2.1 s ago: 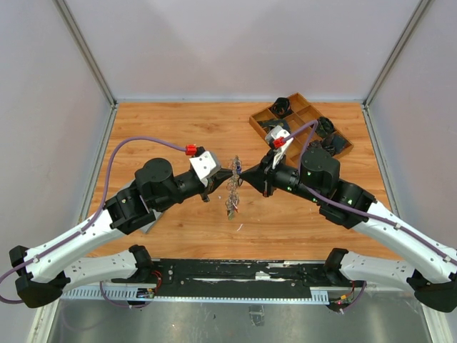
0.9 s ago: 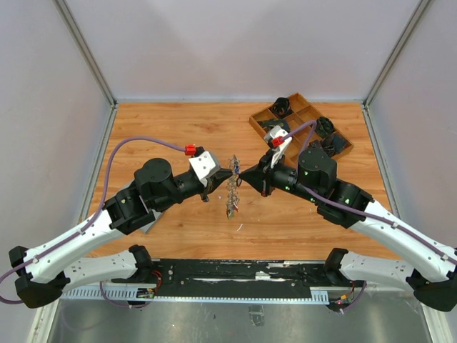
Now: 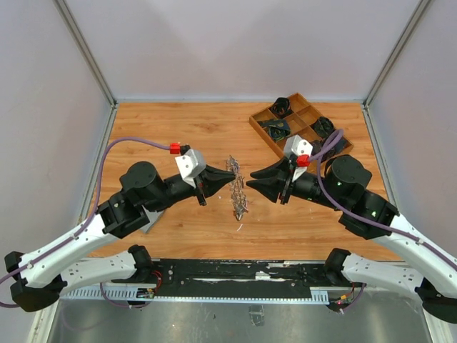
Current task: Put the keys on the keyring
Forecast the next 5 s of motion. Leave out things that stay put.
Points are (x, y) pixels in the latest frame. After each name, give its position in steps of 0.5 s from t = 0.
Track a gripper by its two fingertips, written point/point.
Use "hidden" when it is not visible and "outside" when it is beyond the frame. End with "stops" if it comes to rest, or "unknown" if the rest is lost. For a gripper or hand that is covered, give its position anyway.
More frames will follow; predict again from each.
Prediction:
large metal keyring with tagged keys: (236, 187) (240, 204) (241, 204) (245, 202) (251, 196) (254, 193) (247, 204) (249, 210) (246, 209) (246, 210) (247, 203)
robot's left gripper: (235, 176)/(235, 176) (239, 184)/(239, 184) (240, 188)/(240, 188) (240, 189)/(240, 189) (237, 180)/(239, 189) (241, 177)/(245, 193) (248, 182)/(250, 194) (251, 187)/(252, 193) (252, 189)/(253, 194) (252, 192)/(252, 192) (248, 193)/(248, 193)
robot's right gripper: (247, 180)/(250, 174) (248, 190)/(249, 181) (245, 191)/(246, 183) (242, 191)/(242, 190) (245, 185)/(245, 185) (259, 186)/(259, 186) (255, 195)/(255, 194) (254, 196)/(254, 195) (253, 196)/(253, 196) (253, 197)/(253, 195) (258, 183)/(262, 168)

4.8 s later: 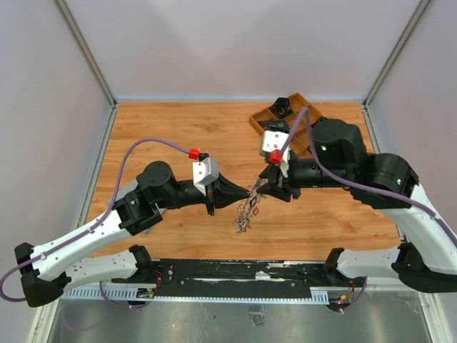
large metal keyring with tagged keys: (249, 204) (244, 202) (233, 195) (231, 188) (235, 192) (229, 188) (230, 188) (231, 190) (232, 196) stops
robot's left gripper: (250, 193)/(250, 193) (244, 184)/(244, 184) (233, 172)/(233, 172) (233, 173)/(233, 173) (232, 173)/(232, 173) (232, 173)/(232, 173) (232, 174)/(232, 174) (232, 174)/(232, 174) (234, 179)/(234, 179) stops
robot's right gripper: (256, 190)/(258, 178) (253, 156)/(261, 147) (242, 168)/(245, 164) (239, 170)/(241, 168) (237, 171)/(237, 171) (238, 172)/(238, 171) (237, 176)/(238, 176) (246, 176)/(248, 173) (242, 176)/(242, 171) (240, 181)/(241, 176) (238, 180)/(238, 176)

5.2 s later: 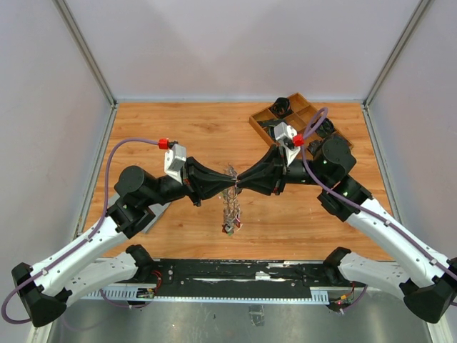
large metal keyring with tagged keys: (231, 199) (235, 197) (240, 199) (249, 203) (251, 206) (250, 209) (248, 217) (249, 211) (243, 204) (242, 206) (241, 210)
robot's left gripper: (235, 180)/(235, 180) (235, 179)/(235, 179) (235, 178)/(235, 183) (237, 173)/(239, 180) (244, 185)/(245, 192) (250, 192)/(250, 200) (253, 196)/(253, 201) (252, 197)/(252, 197) (246, 189)/(246, 189) stops
robot's right gripper: (237, 182)/(237, 177) (236, 181)/(236, 181) (242, 185)/(242, 185) (253, 185)/(253, 185) (256, 199)/(256, 199) (255, 199)/(255, 199) (253, 202)/(253, 201) (255, 199)/(255, 194) (257, 191)/(264, 180) (249, 187)/(252, 181) (249, 191)/(250, 187)

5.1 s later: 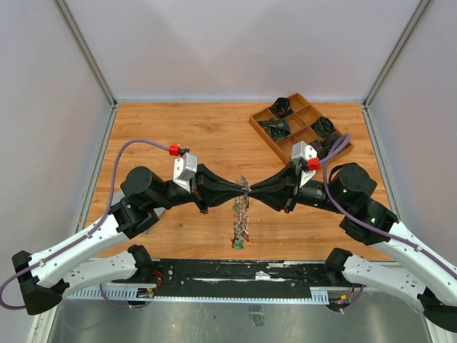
large metal keyring with tagged keys: (241, 211) (244, 203) (241, 206) (242, 208) (250, 206) (253, 213) (251, 217) (251, 217) (252, 215) (246, 210) (244, 203)
robot's left gripper: (245, 190)/(245, 190) (245, 190)/(245, 190) (245, 190)/(245, 190) (245, 190)/(245, 191) (245, 189)/(245, 195) (250, 186)/(252, 196) (254, 190)/(254, 201) (256, 196)/(257, 203) (257, 201)/(257, 201) (250, 198)/(250, 198) (244, 188)/(244, 188)
robot's right gripper: (248, 192)/(249, 188) (247, 195)/(248, 191) (246, 195)/(247, 191) (246, 193)/(246, 193) (254, 195)/(254, 195) (260, 201)/(260, 201) (261, 205)/(261, 204) (258, 203)/(258, 202) (258, 201)/(258, 200) (266, 190)/(271, 178) (252, 200)/(257, 189)

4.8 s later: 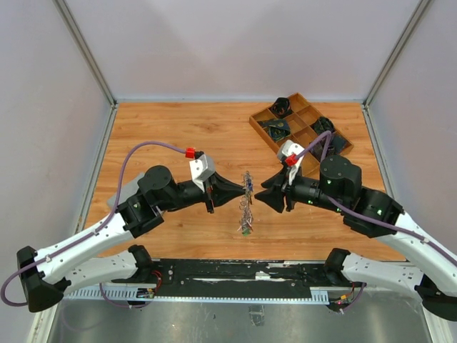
large metal keyring with tagged keys: (246, 202) (241, 204) (242, 203) (246, 204) (245, 206) (244, 207) (245, 202) (245, 202) (240, 183) (243, 169) (227, 178)
robot's left gripper: (245, 190)/(245, 190) (244, 189)/(244, 189) (244, 190)/(244, 190) (244, 189)/(244, 189) (244, 190)/(244, 190) (245, 191)/(245, 191) (245, 187)/(245, 187) (243, 183)/(243, 183) (238, 159)/(238, 159) (239, 153)/(239, 153) (218, 172)/(220, 173)
robot's right gripper: (255, 195)/(260, 186) (250, 198)/(256, 186) (244, 201)/(250, 189) (247, 197)/(248, 194) (249, 196)/(250, 195) (253, 194)/(253, 194) (254, 198)/(254, 197) (256, 197)/(264, 182) (265, 189)/(285, 171) (264, 192)/(284, 176) (262, 197)/(282, 181)

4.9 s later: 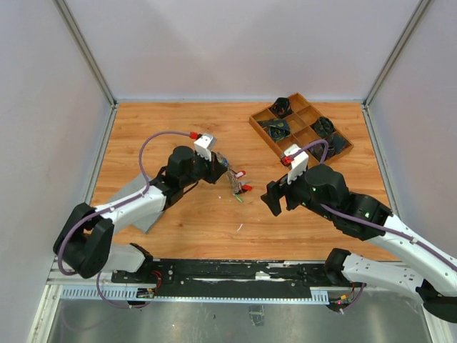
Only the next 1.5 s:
large metal keyring with tagged keys: (231, 176) (214, 185) stops
robot's left gripper: (226, 168)/(227, 168) (194, 179)/(204, 181) (168, 165)/(192, 167) (135, 175)/(160, 174)
robot's right gripper: (262, 196)/(282, 180) (262, 197)/(283, 181) (264, 196)/(287, 179) (303, 190)/(331, 178)

